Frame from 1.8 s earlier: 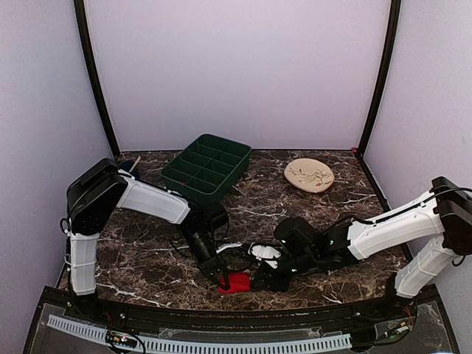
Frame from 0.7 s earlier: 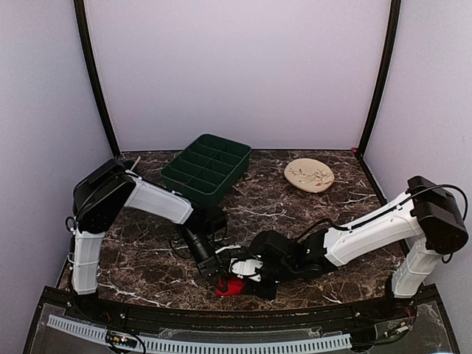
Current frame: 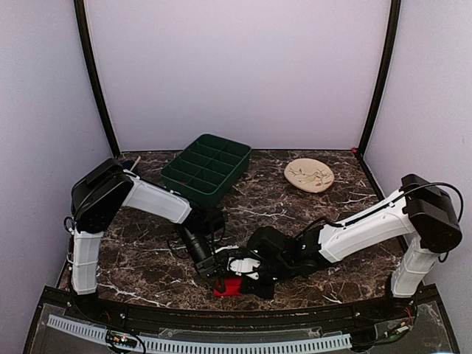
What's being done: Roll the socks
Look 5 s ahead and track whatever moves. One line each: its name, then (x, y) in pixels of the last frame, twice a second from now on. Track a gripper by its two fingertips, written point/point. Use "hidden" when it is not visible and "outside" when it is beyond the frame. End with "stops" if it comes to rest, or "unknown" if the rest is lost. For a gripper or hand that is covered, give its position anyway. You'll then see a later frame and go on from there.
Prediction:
red sock: (229, 286) (228, 285) (227, 283) (229, 282) (231, 282) (231, 284) (232, 286) (234, 288) (236, 290) stops
robot's left gripper: (220, 290)/(222, 291) (216, 280)/(218, 282) (209, 265)/(212, 268) (199, 248)/(203, 253) (210, 263)/(214, 273) (220, 271)/(222, 285) (226, 278)/(228, 291) (230, 284)/(231, 297) (233, 286)/(232, 300) (236, 288)/(236, 294) (238, 289)/(238, 294)

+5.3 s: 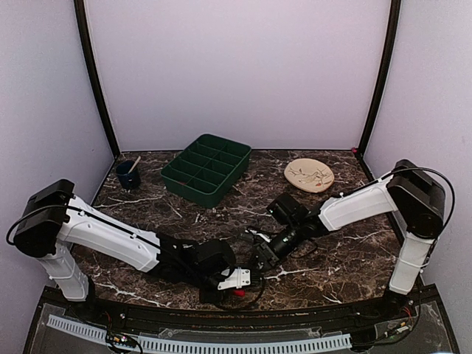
red sock: (235, 290) (220, 271) (210, 257) (206, 254) (198, 243) (194, 215) (208, 208) (226, 209) (231, 216) (235, 222) (238, 216)
green divided tray: (206, 169) (206, 169) (206, 169) (206, 170) (199, 171) (202, 176) (206, 188) (210, 204) stops
robot's left gripper: (231, 287)/(231, 292) (216, 269)/(217, 274) (205, 256)/(207, 261) (201, 255)/(203, 260) (195, 246)/(197, 251) (187, 213)/(190, 217) (204, 200)/(207, 204) (223, 210)/(224, 214) (227, 216)/(228, 221) (231, 223)/(232, 228) (233, 217)/(234, 221)
robot's right gripper: (245, 274)/(250, 274) (221, 200)/(229, 200) (219, 187)/(229, 189) (216, 185)/(226, 188) (219, 185)/(225, 187) (228, 188)/(232, 189) (239, 203)/(242, 204) (242, 220)/(248, 221) (246, 221)/(255, 222) (261, 218)/(269, 220) (269, 215)/(278, 218)

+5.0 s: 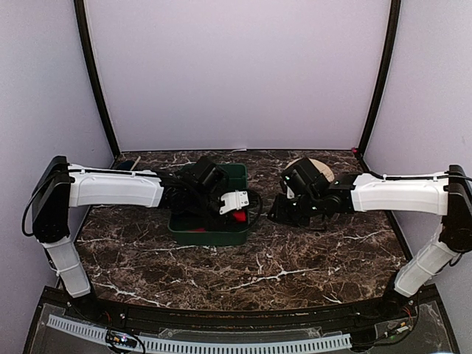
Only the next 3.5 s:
red sock: (238, 215) (237, 221) (235, 226) (237, 229) stops
robot's left gripper: (233, 216)/(234, 221) (229, 226)/(229, 230) (230, 229)/(231, 232) (230, 230)/(231, 235) (230, 224)/(233, 234) (224, 223)/(227, 232) (214, 190)/(219, 201) (147, 147)/(162, 154)
robot's right gripper: (269, 215)/(278, 218) (271, 215)/(279, 217) (271, 215)/(279, 217) (271, 216)/(280, 219) (271, 218)/(280, 220) (271, 217)/(280, 219) (270, 207)/(279, 209) (288, 180)/(298, 181)

